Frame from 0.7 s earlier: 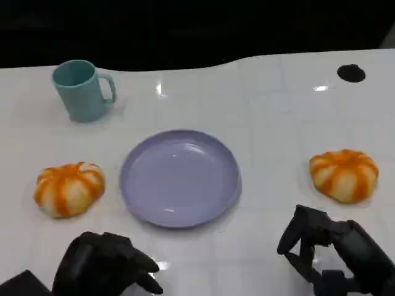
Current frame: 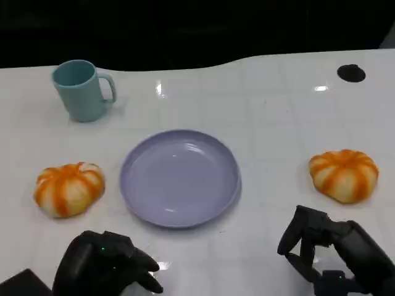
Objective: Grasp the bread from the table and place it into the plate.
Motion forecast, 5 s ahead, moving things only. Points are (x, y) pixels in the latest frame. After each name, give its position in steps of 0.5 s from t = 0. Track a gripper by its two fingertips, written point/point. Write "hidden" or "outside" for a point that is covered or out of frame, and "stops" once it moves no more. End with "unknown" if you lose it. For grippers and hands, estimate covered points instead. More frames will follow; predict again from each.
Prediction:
orange striped bread: (344, 176) (344, 176) (344, 176) (344, 176) (344, 176) (344, 176) (346, 175) (344, 177) (327, 173) (286, 165) (238, 163)
right gripper: (286, 253)/(279, 253) (288, 246)/(275, 234) (296, 236)/(277, 210) (325, 219)/(299, 168) (338, 214)/(315, 154) (340, 211)/(315, 156) (343, 209)/(323, 158) (337, 202)/(320, 168) (321, 201)/(306, 174) (282, 195)/(269, 170) (237, 192)/(224, 170)

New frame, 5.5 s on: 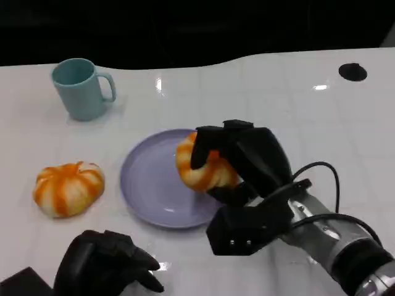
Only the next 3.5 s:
orange striped bread: (207, 162) (178, 175) (183, 179) (189, 183) stops
right gripper: (207, 191)/(193, 168) (186, 188)/(160, 150) (197, 201)/(173, 157) (207, 213)/(186, 163) (246, 221)/(233, 202) (277, 236)/(267, 235) (288, 252)/(279, 252) (291, 255)/(282, 255)

